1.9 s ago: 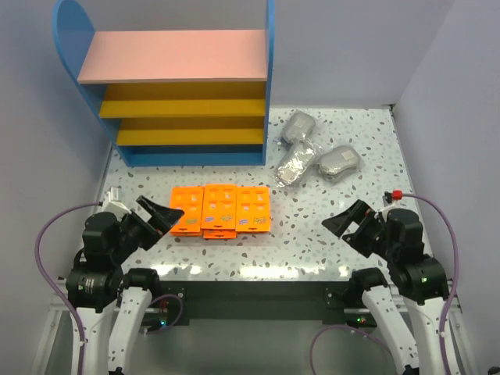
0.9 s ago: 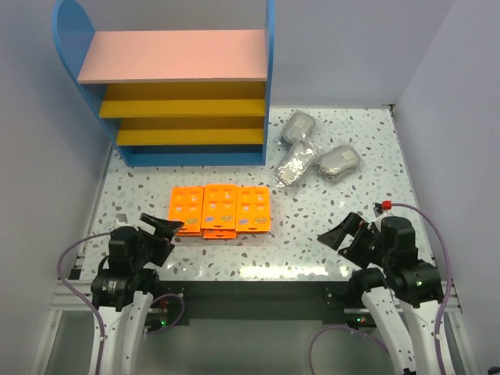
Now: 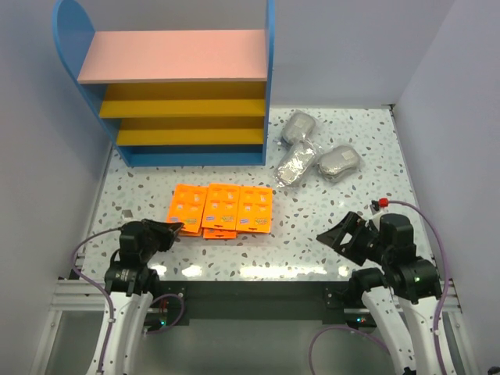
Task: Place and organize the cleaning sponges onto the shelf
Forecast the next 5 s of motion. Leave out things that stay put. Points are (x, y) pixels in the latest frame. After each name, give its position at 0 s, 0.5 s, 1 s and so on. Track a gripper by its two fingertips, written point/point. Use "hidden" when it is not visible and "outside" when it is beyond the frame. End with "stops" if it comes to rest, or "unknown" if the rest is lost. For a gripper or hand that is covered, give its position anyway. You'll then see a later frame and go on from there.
orange sponge box: (187, 209) (173, 188) (176, 159) (171, 143) (147, 140) (138, 133) (136, 128) stops
robot's left gripper: (181, 225)/(181, 224) (169, 200)/(169, 200) (171, 169)/(171, 169) (167, 151)/(167, 151) (139, 152)/(139, 152) (134, 144)/(134, 144) (132, 138)/(132, 138) (134, 133)/(134, 133) (136, 139)/(132, 127) (142, 181)/(147, 160) (165, 251)/(175, 228)
robot's right gripper: (318, 237)/(335, 247) (317, 237)/(329, 245) (317, 236)/(328, 242) (317, 235)/(328, 242) (317, 235)/(328, 241) (316, 230)/(327, 237) (312, 222)/(324, 229) (311, 219)/(323, 226) (310, 218)/(323, 226) (311, 219)/(326, 227) (312, 223)/(328, 231)

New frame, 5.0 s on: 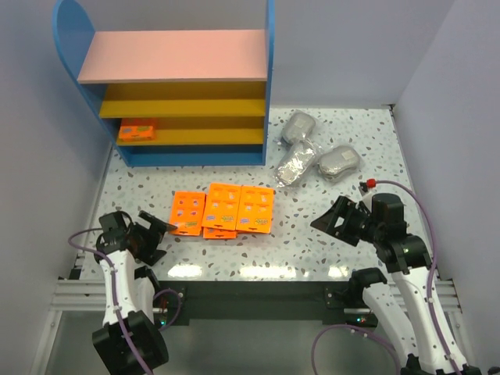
orange sponge box: (187, 213) (187, 213) (187, 209) (182, 171) (183, 124) (184, 113) (173, 106) (150, 101) (131, 94) (126, 90) (126, 90)
robot's left gripper: (165, 251)/(175, 228) (179, 240)/(181, 227) (178, 224)/(178, 224) (167, 180)/(167, 180) (169, 138)/(169, 138) (160, 119)/(160, 119) (173, 130)/(173, 130) (149, 115)/(149, 115) (124, 104)/(124, 104) (119, 98)/(119, 98) (128, 120)/(121, 101)
robot's right gripper: (312, 223)/(328, 231) (313, 223)/(329, 230) (313, 223)/(328, 230) (313, 223)/(327, 230) (312, 217)/(326, 224) (311, 215)/(326, 222) (311, 213)/(325, 220) (310, 212)/(325, 219) (310, 209)/(324, 216) (309, 206)/(322, 213) (308, 205)/(324, 213)

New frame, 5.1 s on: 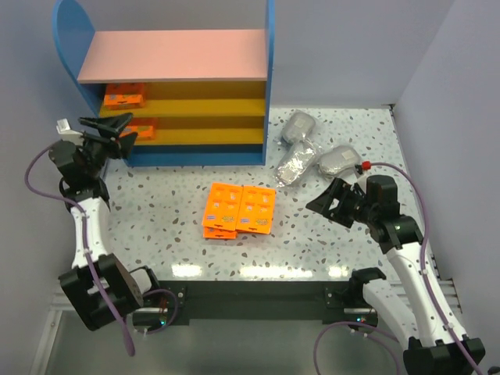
orange sponge box: (223, 207) (223, 207) (223, 207) (223, 207) (226, 203) (227, 202) (227, 202) (227, 202) (228, 201) (223, 189) (208, 158)
robot's left gripper: (136, 132)/(131, 114) (183, 215)/(190, 200) (193, 230)/(200, 218) (202, 224)/(208, 213) (208, 220)/(210, 216) (208, 218)/(210, 215) (204, 225)/(209, 216) (209, 226)/(214, 215) (214, 219)/(216, 213) (213, 208)/(213, 208) (201, 173)/(201, 173)

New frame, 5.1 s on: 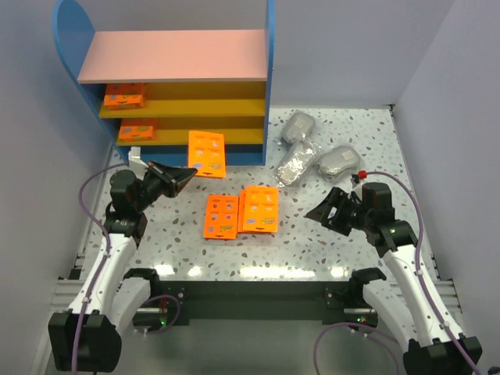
orange sponge box: (206, 154) (198, 143) (191, 130) (189, 125) stops
orange sponge box: (221, 216) (221, 216) (221, 216) (221, 216) (221, 216) (221, 216) (221, 216) (221, 216) (221, 214) (218, 199) (214, 150)
robot's left gripper: (196, 169)/(196, 169) (188, 156)/(188, 156) (179, 138)/(179, 138) (178, 133)/(178, 133) (174, 139)/(174, 132) (173, 151)/(174, 140) (203, 229)/(210, 219) (203, 249)/(209, 237) (217, 233)/(218, 230) (212, 210)/(212, 210) (200, 161)/(200, 161)

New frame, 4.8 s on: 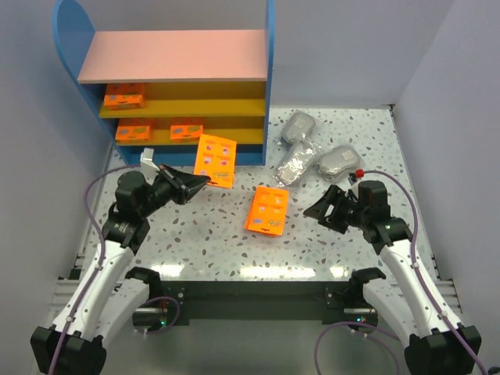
orange sponge box: (216, 161) (210, 129) (194, 103) (179, 90) stops
robot's left gripper: (208, 177)/(208, 177) (199, 139)/(199, 139) (187, 119)/(187, 119) (172, 100)/(172, 100) (174, 104)/(174, 104) (174, 108)/(172, 98) (174, 134)/(173, 120) (218, 224)/(226, 214) (241, 232)/(249, 223) (244, 230)/(252, 220) (249, 224)/(254, 217)
robot's right gripper: (305, 212)/(318, 220) (305, 212)/(318, 220) (305, 212)/(318, 220) (305, 212)/(319, 220) (305, 212)/(319, 220) (304, 213)/(318, 221) (304, 214)/(318, 221) (304, 225)/(313, 230) (297, 225)/(297, 226) (282, 225)/(282, 225) (284, 224)/(284, 224)

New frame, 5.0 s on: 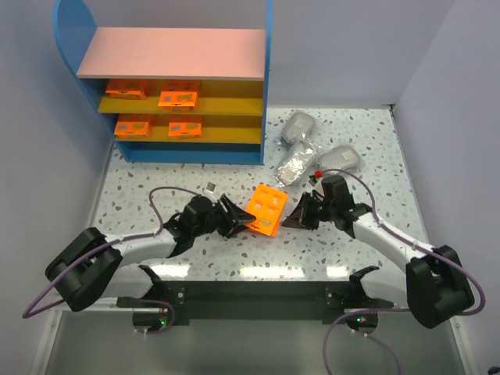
orange sponge box: (266, 209) (246, 188) (229, 171) (231, 149) (238, 129) (241, 123) stops
robot's left gripper: (249, 224)/(255, 217) (252, 216)/(252, 216) (219, 185)/(219, 185) (223, 155)/(223, 155) (230, 137)/(230, 137) (234, 131)/(234, 131) (231, 142)/(233, 131) (230, 193)/(235, 184) (226, 226)/(233, 218) (234, 223)/(242, 214) (246, 213)/(246, 213)
robot's right gripper: (283, 224)/(283, 224) (295, 232)/(296, 232) (298, 232)/(299, 232) (300, 230)/(300, 230) (300, 230)/(300, 231) (299, 230)/(300, 231) (298, 229)/(299, 230) (298, 238)/(298, 238) (283, 228)/(283, 228) (269, 224)/(270, 224) (281, 232)/(281, 232)

